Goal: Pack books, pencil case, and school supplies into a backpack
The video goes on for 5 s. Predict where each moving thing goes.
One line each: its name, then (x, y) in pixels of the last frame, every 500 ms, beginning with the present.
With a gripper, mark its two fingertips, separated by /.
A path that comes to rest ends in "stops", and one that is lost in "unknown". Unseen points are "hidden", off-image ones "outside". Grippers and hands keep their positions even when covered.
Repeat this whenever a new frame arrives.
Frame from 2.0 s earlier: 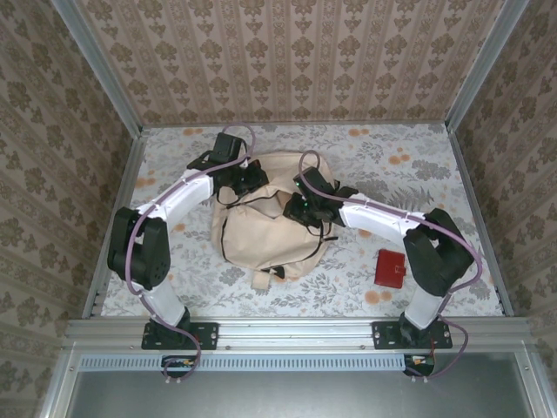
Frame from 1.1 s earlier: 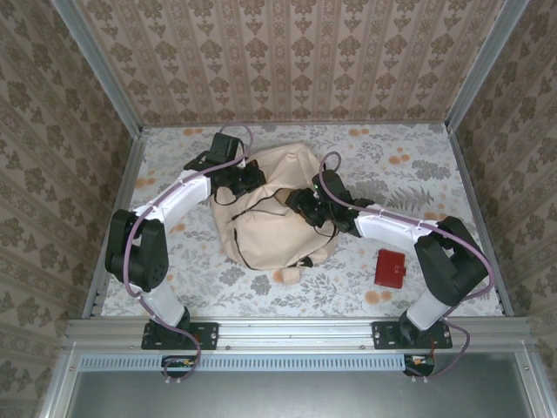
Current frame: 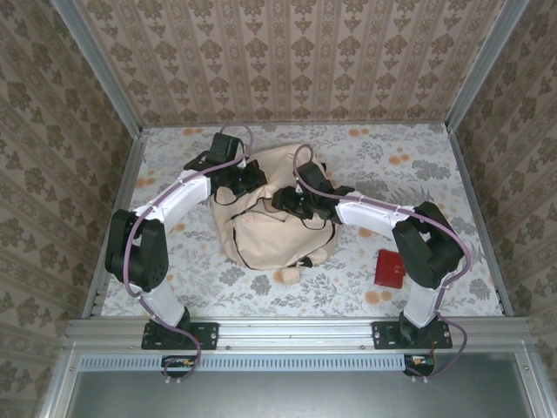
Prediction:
red wallet: (390, 268) (390, 268) (390, 268) (390, 268) (390, 268) (390, 268) (379, 256) (362, 238) (362, 238) (362, 229) (360, 214)
tan case: (274, 205) (268, 204) (261, 205) (256, 206) stops
robot's right gripper: (275, 200)/(287, 205) (268, 202)/(281, 203) (262, 207)/(268, 206) (254, 207)/(262, 206) (268, 210)/(285, 211) (374, 237)/(400, 251) (366, 250)/(387, 261) (357, 229)/(378, 237) (359, 242)/(378, 249) (364, 242)/(371, 244) (368, 221)/(369, 221)

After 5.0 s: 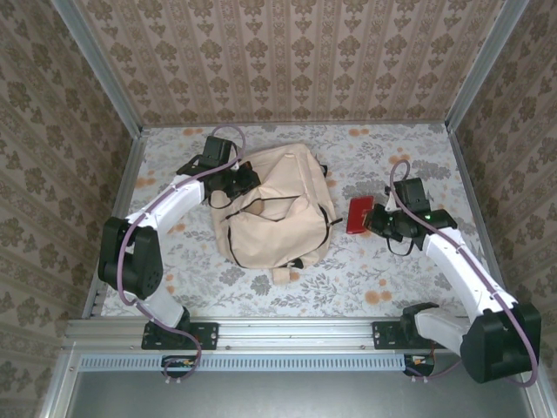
red wallet: (360, 214) (286, 219) (276, 215) (274, 211) (285, 206) (281, 200) (278, 198) hidden hidden hidden hidden
robot's left gripper: (259, 181)/(259, 181) (260, 181)/(260, 181) (260, 179)/(260, 179) (261, 179)/(261, 179) (264, 178)/(264, 178) (271, 180)/(271, 180) (249, 179)/(259, 171) (210, 222)/(221, 211) (222, 226)/(233, 217) (235, 218)/(243, 209) (246, 197)/(253, 191)
robot's right gripper: (368, 221)/(368, 221) (299, 222)/(299, 223) (285, 216)/(286, 216) (288, 207)/(288, 207) (301, 201)/(301, 201) (292, 193)/(292, 194) (291, 190)/(301, 197) (274, 214)/(287, 215) (261, 217)/(281, 214) (264, 215)/(284, 211) (269, 214)/(290, 210)

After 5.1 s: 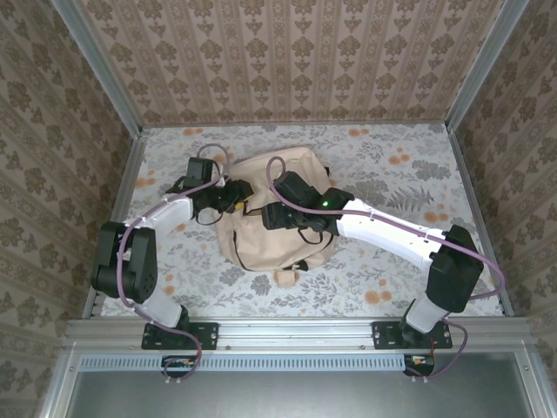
robot's left gripper: (248, 198)/(255, 191) (253, 188)/(260, 179) (214, 193)/(221, 182) (212, 209)/(219, 198) (210, 215)/(218, 204) (203, 218)/(211, 207) (208, 217)/(216, 206) (225, 212)/(235, 203) (238, 205)/(241, 202) (238, 194)/(238, 194) (231, 201)/(231, 201)
robot's right gripper: (269, 213)/(290, 210) (273, 215)/(292, 211) (256, 211)/(274, 208) (236, 203)/(251, 200) (240, 202)/(253, 200) (250, 199)/(256, 197) (253, 198)/(254, 197) (257, 196)/(257, 196) (258, 198)/(258, 198) (269, 194)/(269, 194) (293, 183)/(294, 183)

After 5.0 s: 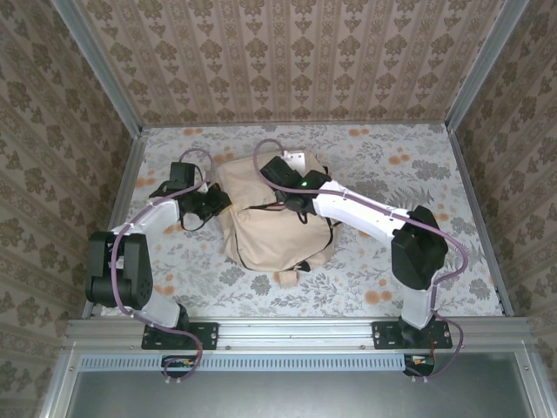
beige backpack: (278, 211) (278, 211) (278, 211) (278, 211) (278, 211) (277, 211) (274, 212) (273, 212) (270, 209) (265, 206) (265, 206)
robot's left gripper: (231, 201)/(231, 201) (231, 201)/(231, 201) (231, 201)/(231, 201) (232, 201)/(232, 201) (231, 201)/(231, 201) (230, 203)/(230, 203) (225, 204)/(225, 204) (224, 203)/(224, 203) (221, 193)/(221, 193) (212, 178)/(220, 172) (230, 185)/(246, 182)
robot's right gripper: (295, 182)/(296, 182) (258, 200)/(275, 199) (259, 209)/(273, 208) (258, 205)/(265, 205) (264, 203)/(265, 203) (277, 198)/(277, 198) (297, 192)/(298, 192) (319, 188)/(320, 188) (316, 193)/(317, 193) (303, 195)/(304, 195) (317, 192)/(337, 196)

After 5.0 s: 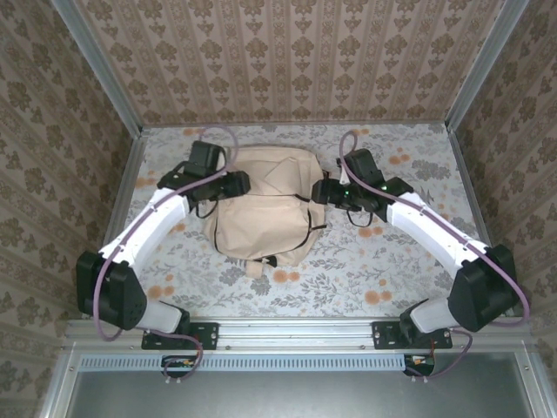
robot's left gripper: (229, 185)/(245, 181) (288, 224)/(304, 229) (294, 228)/(309, 234) (294, 234)/(308, 239) (295, 238)/(300, 240) (298, 238)/(298, 238) (298, 238)/(299, 238) (296, 235)/(296, 235) (292, 226)/(303, 230) (299, 231)/(300, 232) (300, 231)/(301, 232)
robot's right gripper: (317, 192)/(337, 195) (320, 216)/(335, 225) (315, 218)/(323, 224) (314, 216)/(315, 217) (304, 212)/(304, 212) (305, 204)/(305, 204) (305, 202)/(306, 202) (303, 201)/(304, 201) (303, 204)/(303, 205) (302, 212)/(303, 212) (297, 225)/(298, 225)

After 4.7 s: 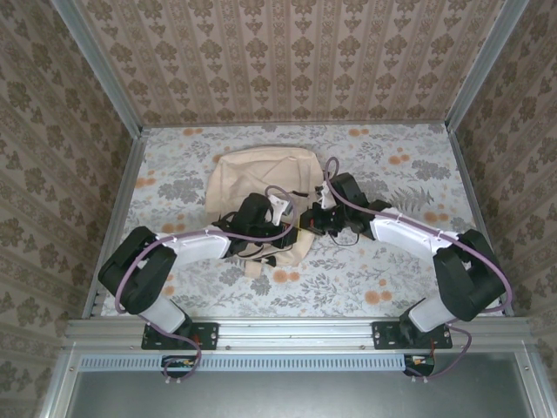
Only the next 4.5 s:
robot's left gripper: (300, 231)/(301, 231) (300, 232)/(301, 232) (300, 232)/(300, 232) (298, 234)/(298, 234) (282, 213)/(298, 217) (167, 194)/(196, 180) (134, 225)/(162, 207) (151, 210)/(181, 201) (163, 204)/(193, 200) (160, 199)/(191, 194)
robot's right gripper: (298, 224)/(299, 224) (303, 211)/(303, 211) (310, 196)/(310, 196) (313, 193)/(313, 193) (313, 177)/(335, 184) (373, 167)/(405, 175) (389, 194)/(421, 200) (381, 193)/(413, 197) (379, 193)/(410, 195) (382, 190)/(413, 193)

